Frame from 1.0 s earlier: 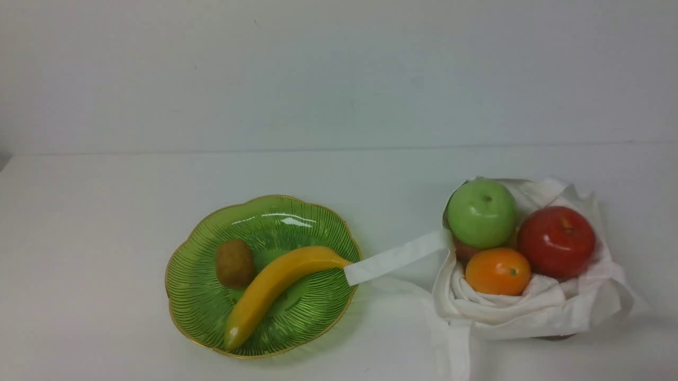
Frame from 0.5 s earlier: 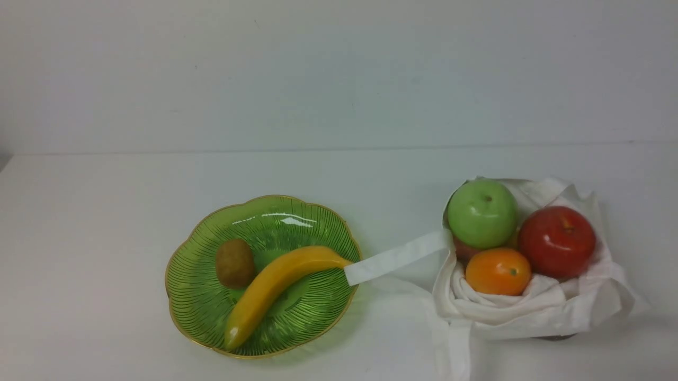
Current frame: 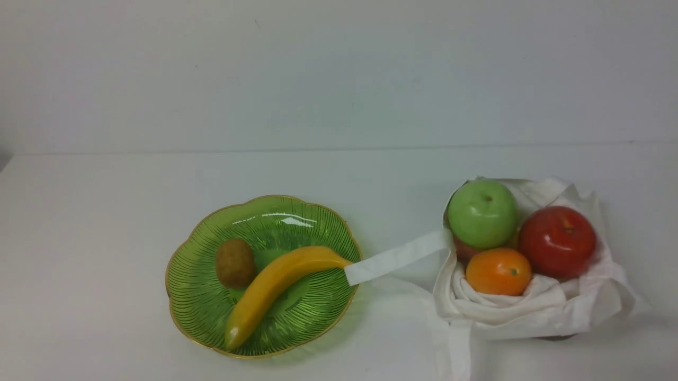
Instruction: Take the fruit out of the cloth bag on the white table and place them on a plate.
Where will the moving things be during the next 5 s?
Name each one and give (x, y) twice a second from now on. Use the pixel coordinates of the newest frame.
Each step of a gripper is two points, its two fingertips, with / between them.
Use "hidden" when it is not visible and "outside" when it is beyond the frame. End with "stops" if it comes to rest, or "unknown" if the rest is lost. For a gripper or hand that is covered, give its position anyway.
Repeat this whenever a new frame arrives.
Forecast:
red apple: (556, 242) (556, 242) (556, 242) (556, 242) (557, 243) (552, 243) (554, 231) (475, 217) (340, 239) (316, 266) (291, 292)
robot's right gripper: outside outside outside (661, 228)/(666, 228) (543, 221)/(592, 210) (531, 239)/(586, 226) (537, 238)/(584, 228) (492, 174)/(539, 164) (310, 272)/(353, 250) (290, 271)/(339, 252) (317, 202)/(353, 188)

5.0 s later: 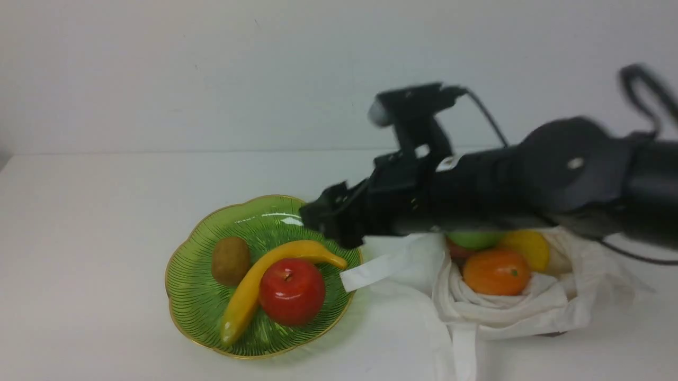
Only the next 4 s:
robot's right gripper: (317, 202)/(353, 188) outside outside outside outside outside outside stops

